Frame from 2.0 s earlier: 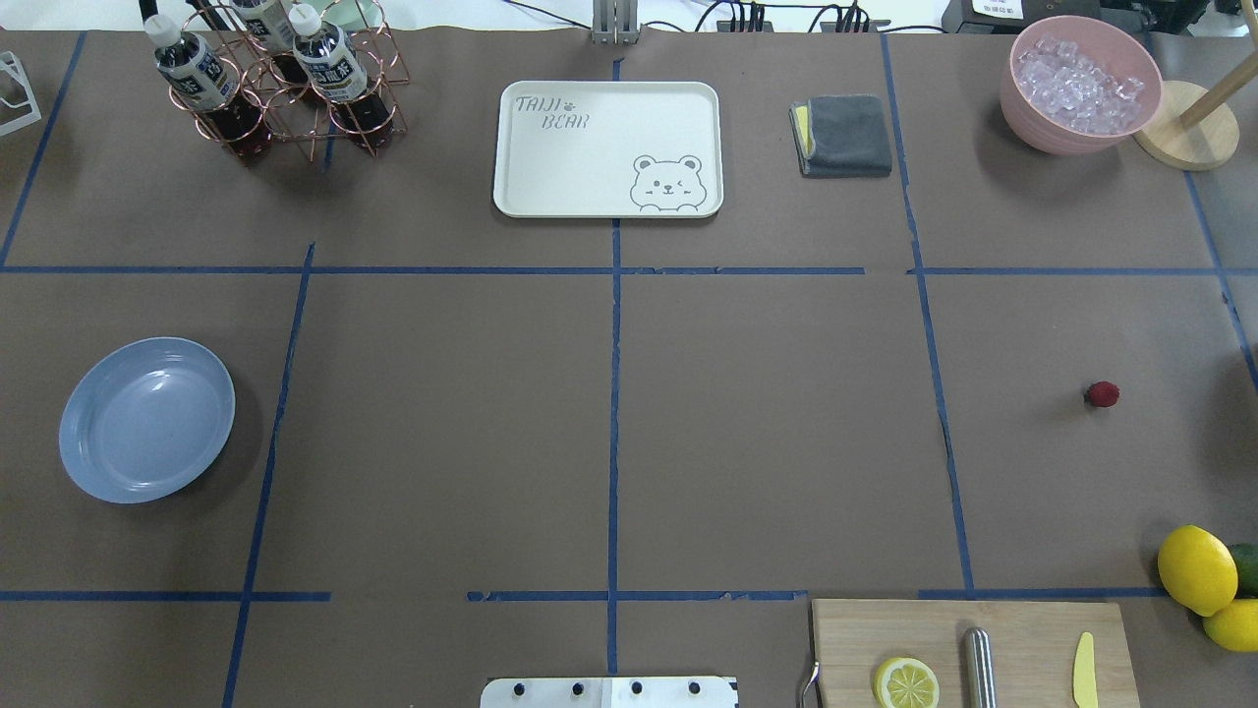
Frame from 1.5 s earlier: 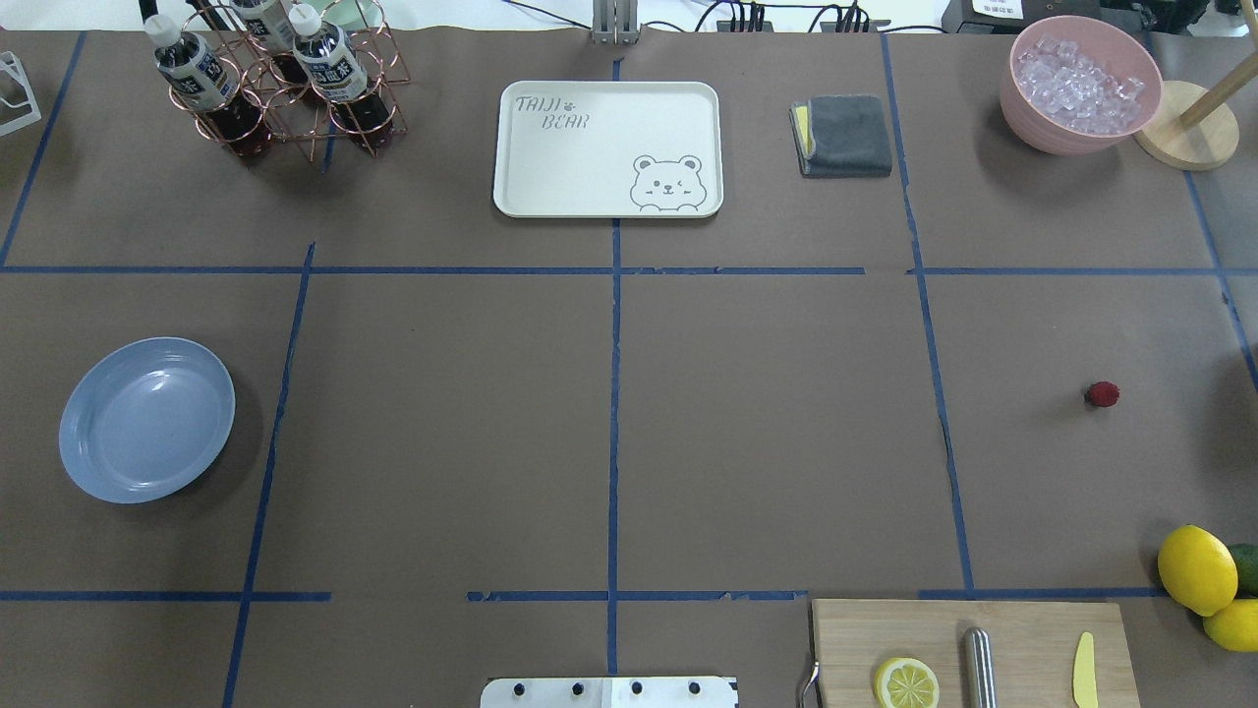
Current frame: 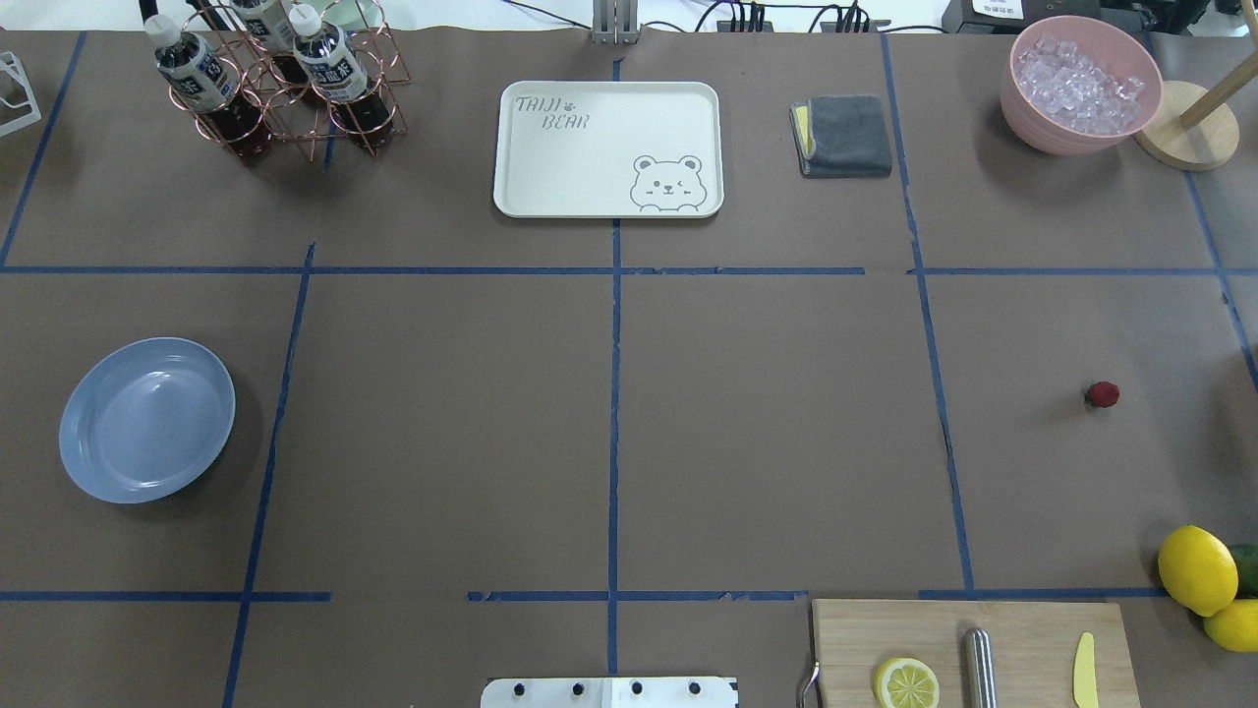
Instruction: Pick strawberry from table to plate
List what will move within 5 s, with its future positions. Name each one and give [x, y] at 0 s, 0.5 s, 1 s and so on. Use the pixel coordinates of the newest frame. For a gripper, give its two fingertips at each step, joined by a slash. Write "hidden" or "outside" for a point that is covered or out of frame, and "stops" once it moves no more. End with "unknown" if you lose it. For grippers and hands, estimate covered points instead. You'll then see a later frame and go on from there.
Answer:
blue plate: [147, 419] [147, 419] [147, 419] [158, 418] [168, 417] [288, 339] [499, 348] [614, 402] [617, 410] stops
robot's left gripper: outside outside/[29, 319] [58, 375]/[90, 381] [78, 397]/[106, 403] [108, 395]/[111, 396] [213, 319]/[216, 320] [448, 332]/[451, 332] [541, 399]/[544, 399] [542, 403]/[545, 403] [514, 388]/[564, 388] [350, 245]/[420, 267]

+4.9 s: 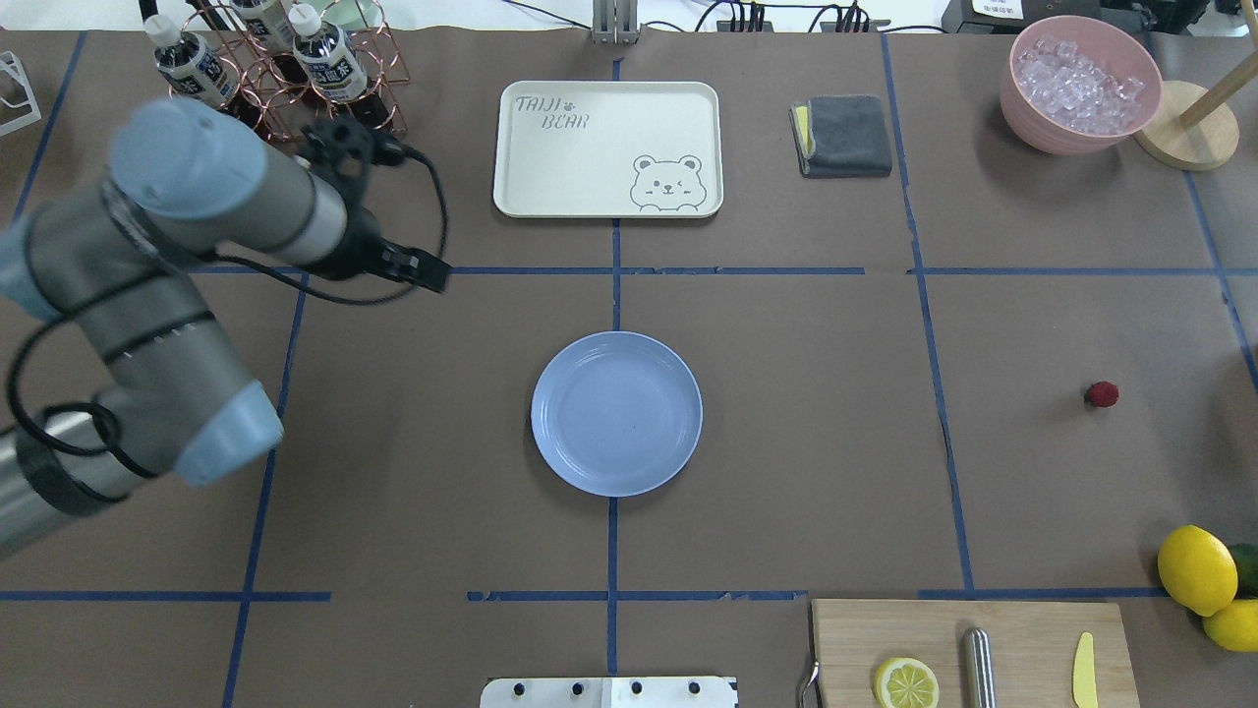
red strawberry: [1103, 395] [1103, 395] [1103, 395] [1103, 395] [1103, 395] [1103, 395] [1103, 395] [1103, 395] hidden [979, 362] [773, 356]
robot's left gripper: [381, 270]/[450, 288] [55, 113]/[132, 148] outside outside outside stops
robot's right gripper: outside outside outside outside [1152, 319]/[1224, 308] [1086, 360]/[1151, 349] [1073, 382]/[1137, 369] [1074, 393]/[1128, 381] [1077, 393]/[1099, 388] [957, 360]/[980, 355] [742, 356]/[768, 355]

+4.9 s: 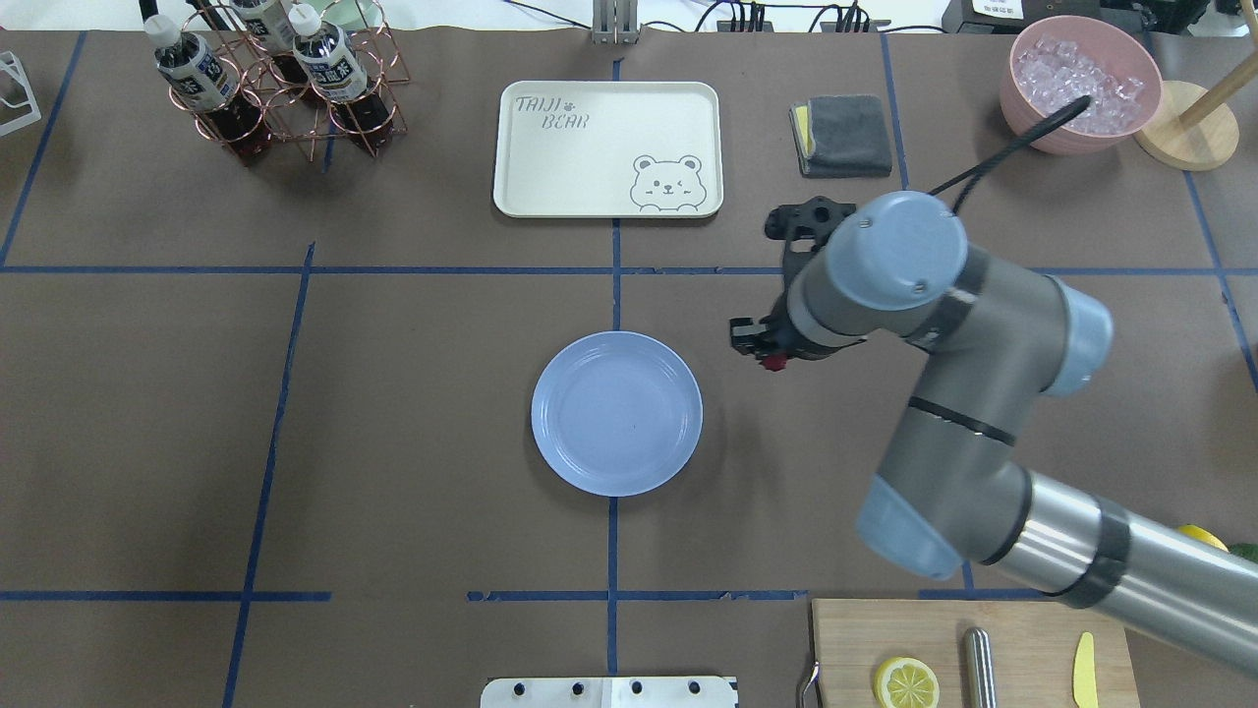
red strawberry: [773, 356] hidden hidden hidden [621, 419] stops
robot's right gripper: [765, 354]/[790, 353] [623, 379]/[648, 380] [601, 410]/[626, 411] [608, 416]/[633, 417] [593, 398]/[643, 399] [679, 267]/[757, 267] [997, 190]/[1071, 167] outside outside outside outside

